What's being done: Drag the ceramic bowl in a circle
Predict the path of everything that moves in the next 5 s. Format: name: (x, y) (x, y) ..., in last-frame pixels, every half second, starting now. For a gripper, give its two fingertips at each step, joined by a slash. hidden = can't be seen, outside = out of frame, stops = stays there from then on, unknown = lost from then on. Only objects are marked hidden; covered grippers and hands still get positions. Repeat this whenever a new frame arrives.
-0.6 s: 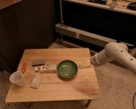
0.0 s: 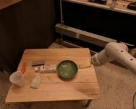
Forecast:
robot's right gripper: (92, 66)/(80, 67) (92, 66)/(80, 67) (92, 66)/(80, 67) (91, 66)/(79, 68) (90, 66)/(79, 68) (89, 67)/(77, 69) (88, 67)/(76, 69) (87, 68)/(76, 70) (87, 68)/(75, 71) (86, 69)/(75, 71) (86, 69)/(74, 72)

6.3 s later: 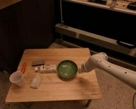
green ceramic bowl: (67, 70) (67, 70) (67, 70) (67, 70) (67, 70) (67, 70) (67, 70) (67, 70) (66, 70) (64, 69) (64, 69)
white labeled bottle: (46, 69) (46, 69) (46, 69) (46, 69) (46, 69) (46, 69) (46, 69) (46, 69) (45, 69) (43, 69) (43, 68)
robot's right gripper: (81, 71)/(76, 72) (84, 69)/(73, 72) (84, 69)/(73, 71) (82, 70)/(72, 70) (81, 70)/(71, 68) (80, 70)/(71, 66) (80, 70)/(72, 65) (79, 70)/(71, 65) (75, 69)/(71, 67) (75, 68)/(74, 67) (76, 69)/(70, 66)

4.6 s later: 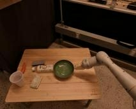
robot's right gripper: (75, 68)/(73, 67) (77, 69)/(70, 67) (77, 70)/(68, 68) (78, 70)/(68, 68) (76, 71)/(67, 69) (75, 71)/(66, 69) (74, 72)/(66, 70) (71, 71)/(69, 71) (71, 71)/(70, 71) (70, 70)/(70, 70) (71, 70)/(70, 69)

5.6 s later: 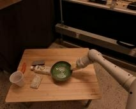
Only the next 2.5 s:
green ceramic bowl: (61, 71) (62, 70) (64, 69) (66, 70) (69, 70) (72, 71)
robot's right gripper: (71, 69)/(71, 69) (73, 67)/(72, 67) (73, 67)/(72, 67) (75, 67)/(74, 67) (79, 68)/(78, 68) (83, 70)/(83, 70)

